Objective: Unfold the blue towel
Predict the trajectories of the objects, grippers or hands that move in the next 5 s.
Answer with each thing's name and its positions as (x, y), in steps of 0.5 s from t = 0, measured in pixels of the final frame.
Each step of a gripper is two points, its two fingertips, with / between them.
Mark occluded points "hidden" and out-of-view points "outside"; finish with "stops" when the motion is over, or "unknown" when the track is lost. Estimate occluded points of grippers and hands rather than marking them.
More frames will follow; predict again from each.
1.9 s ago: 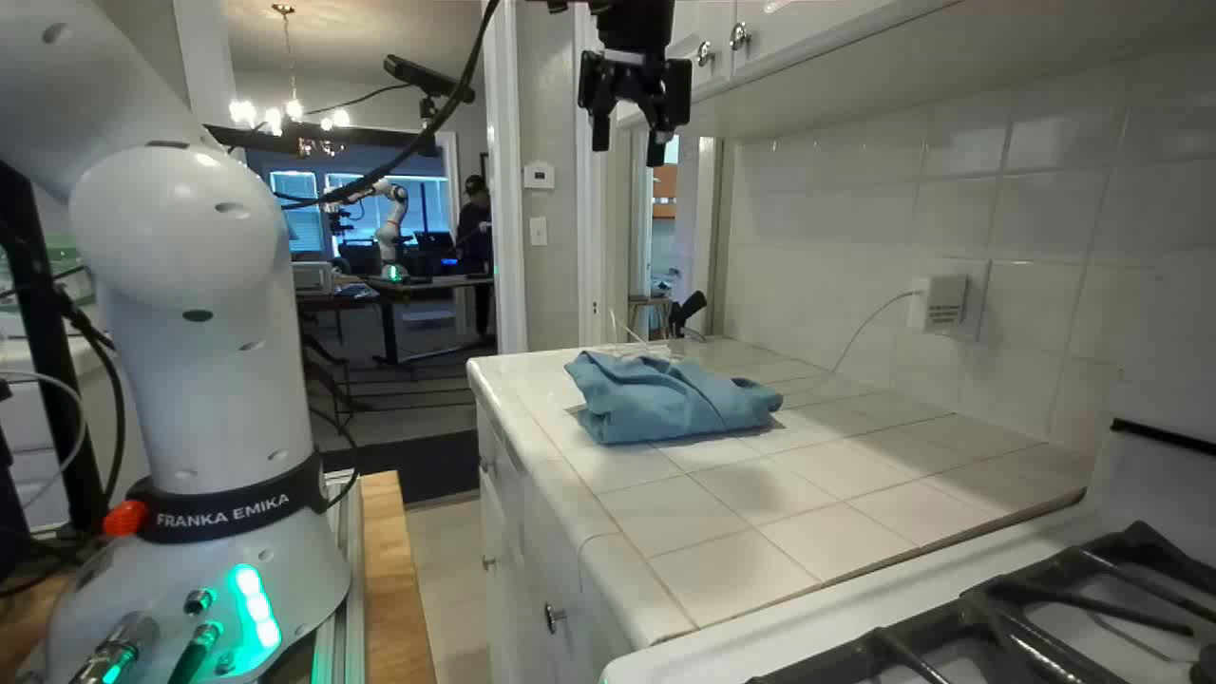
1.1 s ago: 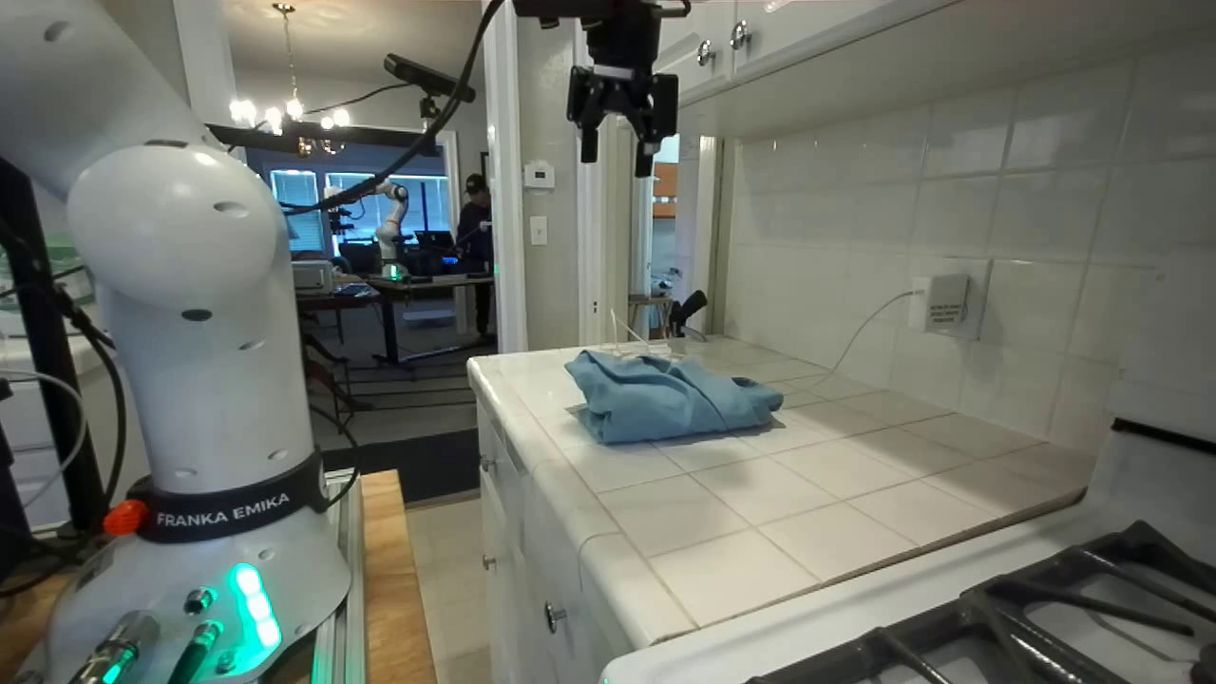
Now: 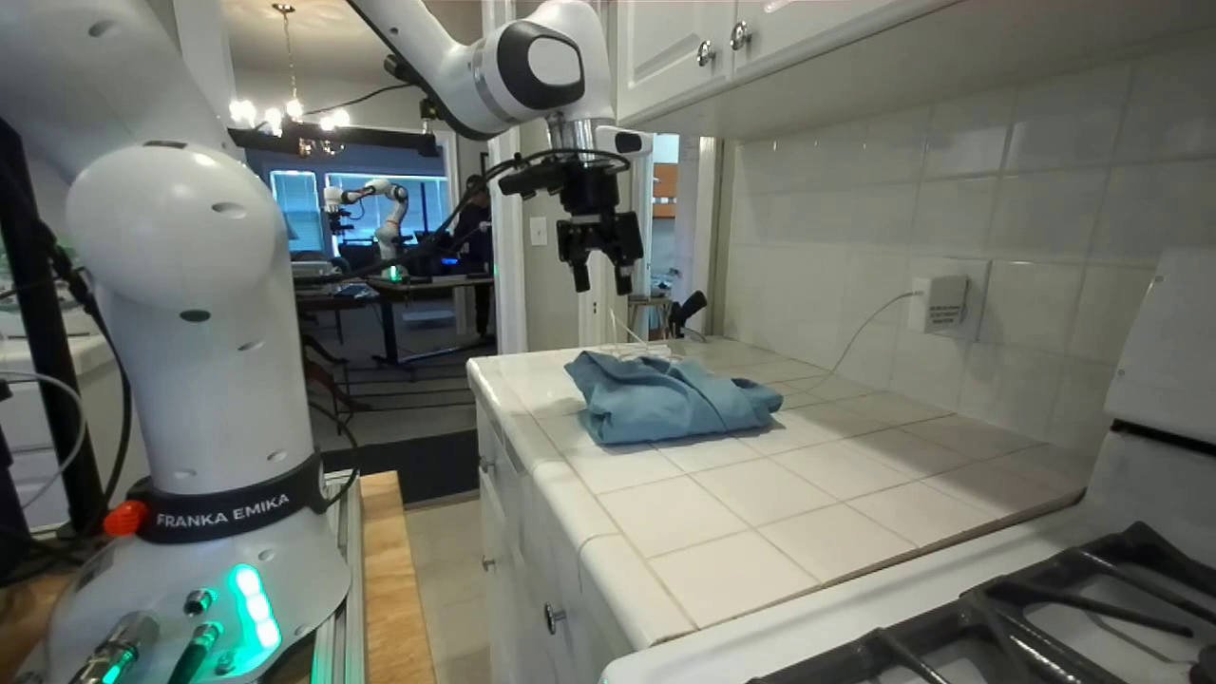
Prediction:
blue towel: (669, 399) (669, 399) (669, 399) (670, 401) (668, 395) (659, 378) (669, 344) (685, 340) (678, 389) (681, 453) (686, 488)
gripper: (625, 293)/(587, 291) (606, 326)/(570, 322) (608, 355)/(579, 358) (603, 374)/(593, 376) (601, 366)/(600, 366) (598, 310)/(597, 309) (624, 255)/(624, 254) (648, 233)/(647, 232) (652, 273)/(651, 271) (643, 404)/(641, 392) (644, 464)/(627, 401)

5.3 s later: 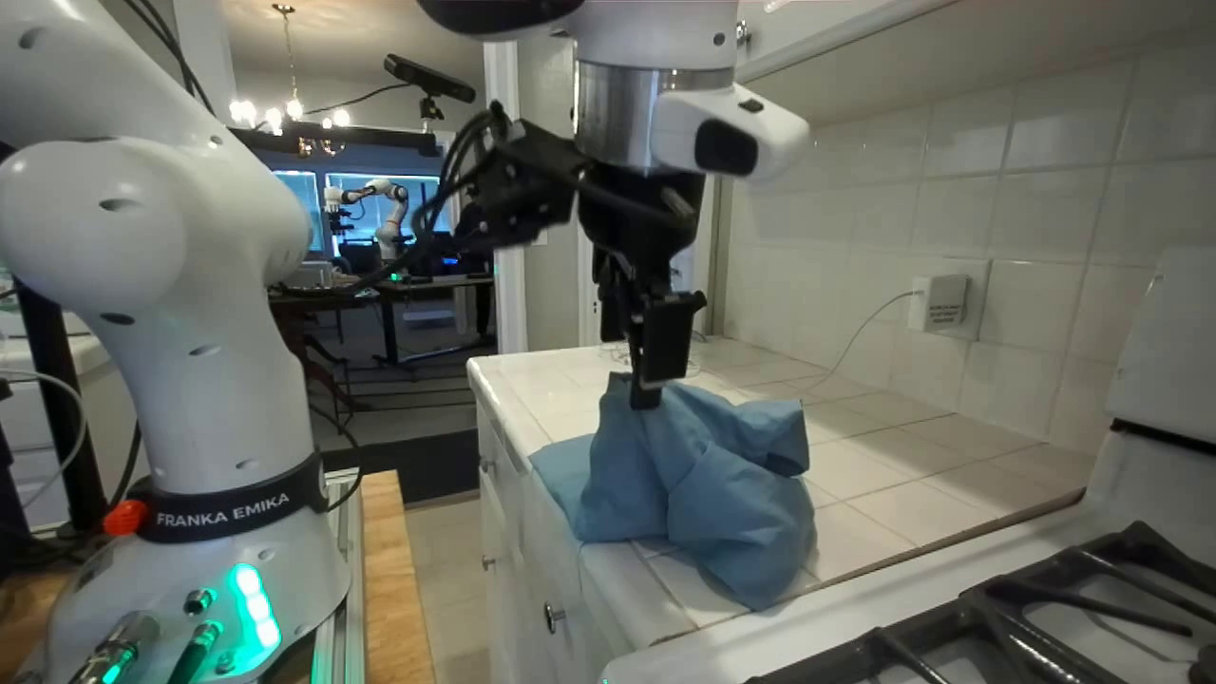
blue towel: (684, 486) (689, 501) (690, 503) (690, 503) (690, 503) (689, 500) (685, 480) (681, 458) (687, 439) (692, 420) (687, 413)
gripper: (643, 413)/(616, 351) (550, 276)/(528, 254) (641, 224)/(606, 215) (702, 294)/(661, 263) (679, 389)/(660, 359) (662, 463)/(660, 460) (662, 465)/(662, 465) (660, 436)/(659, 435) (666, 419)/(665, 419) (677, 403)/(677, 403) (656, 386)/(655, 386)

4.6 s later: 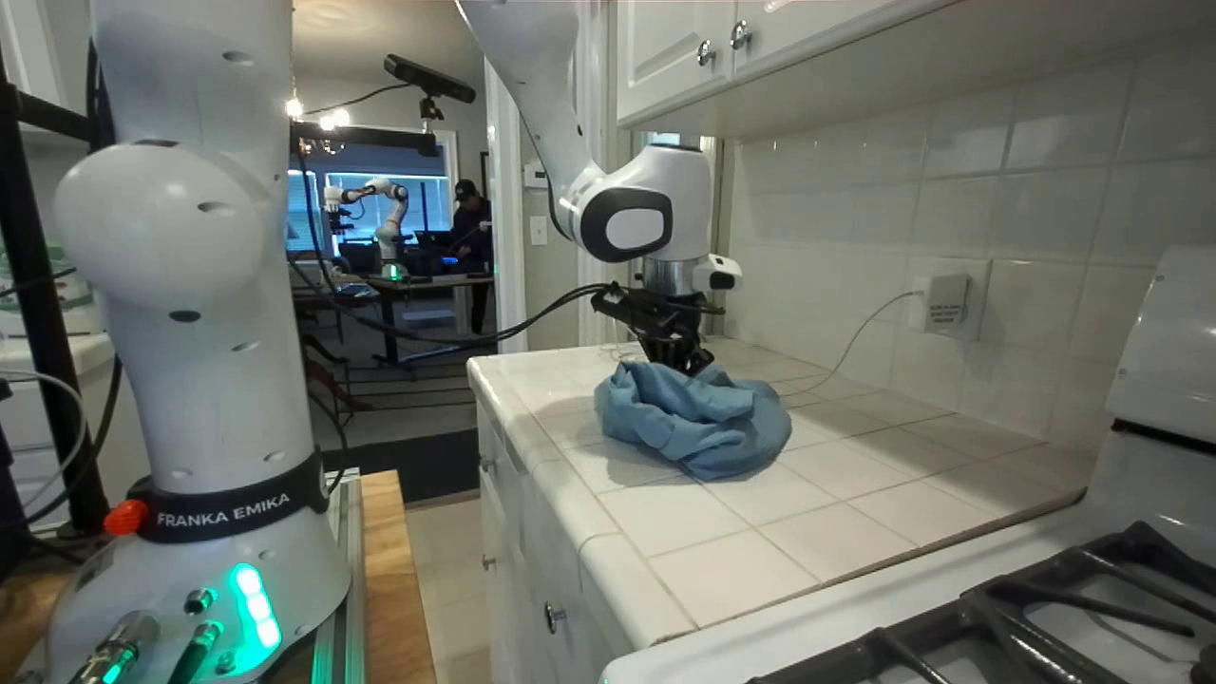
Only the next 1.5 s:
gripper: (674, 398)/(674, 398) (652, 385)/(651, 384) (651, 337)/(626, 325) (621, 294)/(588, 279)

